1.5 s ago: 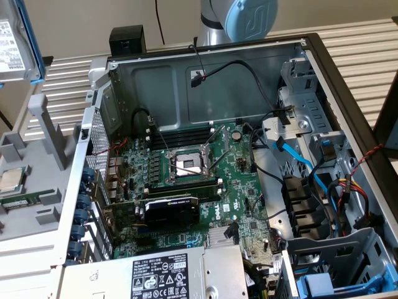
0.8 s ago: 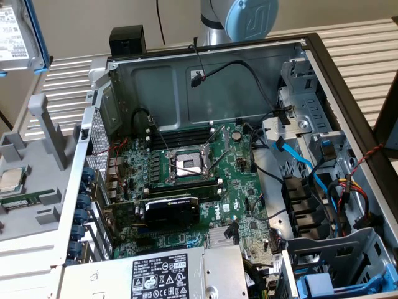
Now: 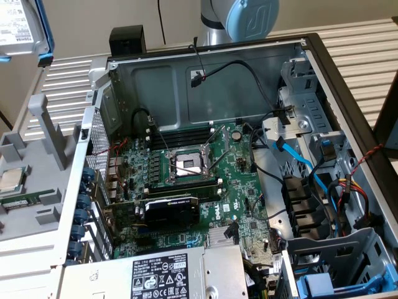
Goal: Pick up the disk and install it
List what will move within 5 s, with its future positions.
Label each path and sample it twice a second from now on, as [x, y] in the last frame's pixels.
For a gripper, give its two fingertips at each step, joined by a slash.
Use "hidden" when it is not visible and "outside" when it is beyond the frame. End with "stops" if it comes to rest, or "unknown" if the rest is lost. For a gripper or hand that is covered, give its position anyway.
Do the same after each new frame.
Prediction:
hard disk in blue caddy: [17, 17] [24, 14] [31, 11] [37, 7] [44, 5] [52, 4] [58, 4] [62, 4] [70, 5] [79, 5] [87, 5]

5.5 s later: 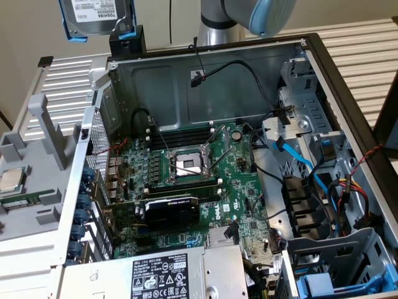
hard disk in blue caddy: [96, 6] [100, 6] [106, 6] [116, 6] [126, 6] [135, 6] [143, 6] [148, 7] [155, 7] [161, 7] [169, 7]

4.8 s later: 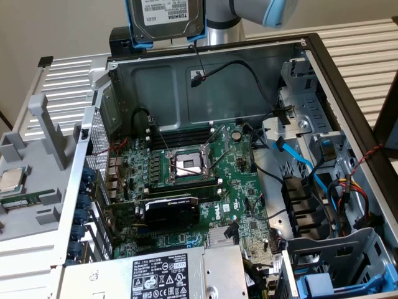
hard disk in blue caddy: [165, 7] [173, 7] [181, 7] [188, 8] [191, 9] [196, 11] [203, 12] [209, 13] [214, 14] [219, 14] [234, 14]

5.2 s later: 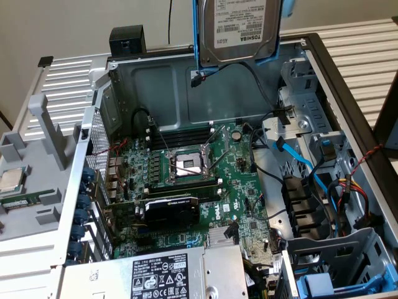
hard disk in blue caddy: [239, 14] [245, 19] [253, 25] [263, 31] [275, 36] [284, 41] [293, 46] [300, 52] [308, 55] [318, 60] [330, 67]
black robot gripper: outside outside outside outside outside outside outside [314, 11]/[307, 3] [321, 13]/[314, 5] [331, 17]/[324, 9] [345, 24]/[336, 14]

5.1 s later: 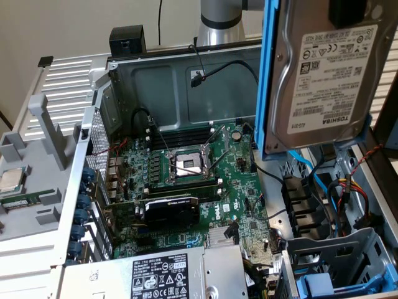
hard disk in blue caddy: [332, 69] [345, 80] [357, 92] [370, 103] [379, 103] [389, 103] [394, 103] [393, 100] [392, 98] stops
black robot gripper: [348, 25]/[339, 16] [363, 41]/[353, 29] [379, 56]/[367, 43] [394, 72]/[381, 57] outside outside outside outside outside outside outside

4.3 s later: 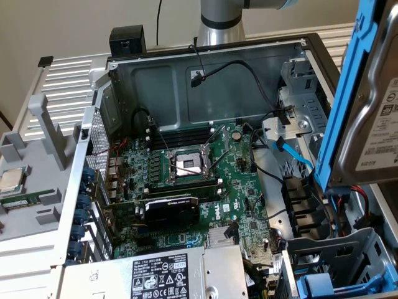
hard disk in blue caddy: [392, 97] [391, 98] [390, 98] [389, 99] [389, 102] [388, 114] [388, 126] [386, 139] [381, 151] [376, 163] [369, 174]

